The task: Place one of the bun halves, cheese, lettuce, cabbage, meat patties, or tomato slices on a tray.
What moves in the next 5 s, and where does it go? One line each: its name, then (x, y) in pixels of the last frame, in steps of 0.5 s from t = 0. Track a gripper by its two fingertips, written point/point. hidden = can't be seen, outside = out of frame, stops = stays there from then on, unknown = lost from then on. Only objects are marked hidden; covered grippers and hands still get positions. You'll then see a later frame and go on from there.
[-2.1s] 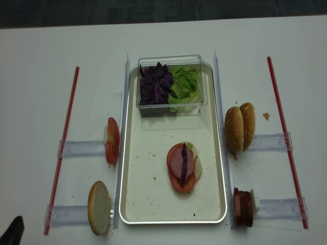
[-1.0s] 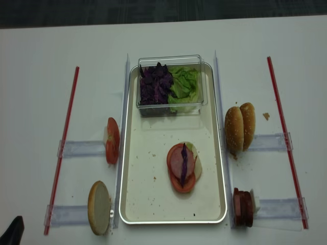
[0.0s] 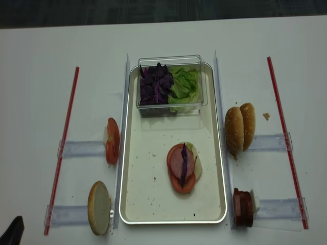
right gripper: outside outside outside outside outside (299, 112)/(326, 112) (290, 112)/(319, 112) (276, 112)/(306, 113) (241, 114)/(270, 114) (227, 121)/(255, 120) (222, 124)/(250, 123)

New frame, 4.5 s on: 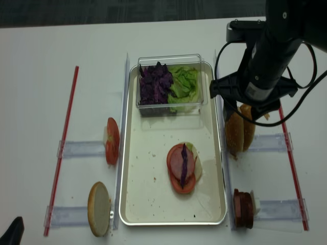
sesame bun top: (235, 131) (235, 131) (235, 131) (235, 131) (235, 131) (235, 132) (235, 132) (235, 132) (236, 126) (238, 120) (240, 114)
right gripper: (226, 121)/(254, 120) (222, 124)/(250, 123) (220, 128)/(247, 126) (219, 132)/(246, 130) (218, 135)/(245, 133) (222, 137)/(243, 136) (226, 138)/(242, 137) (227, 138)/(242, 137) (228, 133)/(244, 132) (230, 128)/(246, 127) (231, 123)/(248, 121)

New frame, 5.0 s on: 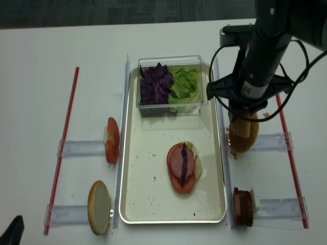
sesame bun top: (240, 114) (240, 117) (242, 123) (249, 140) (256, 156) (250, 150) (229, 145) (202, 138) (184, 134) (179, 132) (177, 136)
right gripper: (231, 122)/(248, 121) (231, 125)/(248, 124) (232, 131)/(250, 131) (239, 147)/(258, 147) (245, 162)/(265, 163) (239, 157)/(259, 158) (218, 150)/(236, 154) (191, 141)/(207, 148) (174, 137)/(188, 145) (169, 134)/(182, 142) (167, 137)/(179, 145)

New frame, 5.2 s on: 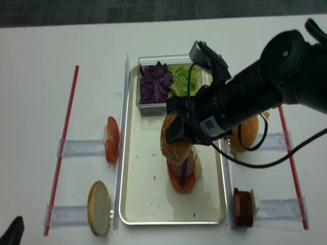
sesame bun top: (177, 138) (182, 148) (187, 157) (185, 159) (183, 156) (182, 154) (181, 157) (180, 159) stops
right gripper: (166, 139)/(178, 148) (173, 149)/(184, 156) (179, 159)/(191, 165) (177, 161)/(188, 167) (175, 158)/(186, 165) (174, 156)/(185, 163) (173, 158)/(184, 165) (172, 159)/(183, 167) (171, 158)/(184, 168) (173, 157)/(186, 167) (180, 154)/(191, 164)

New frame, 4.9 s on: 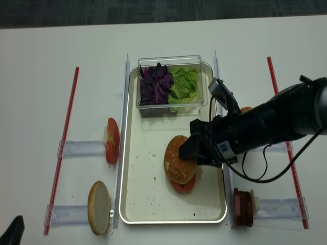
right gripper: (179, 154)/(190, 164) (183, 153)/(194, 162) (189, 151)/(200, 159) (205, 135)/(215, 145) (204, 132)/(214, 142) (204, 105)/(213, 117) (207, 73)/(217, 86) (211, 49)/(223, 62) (219, 38)/(233, 51) (243, 68)/(260, 75) (277, 85)/(305, 85)

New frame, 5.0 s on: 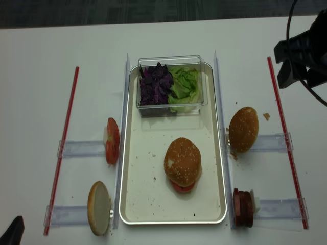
right gripper: (279, 86)/(308, 86) (289, 86)/(317, 86) (299, 85)/(325, 86) (300, 85)/(326, 85) (312, 105)/(326, 105) (322, 167)/(326, 169) outside outside outside outside outside

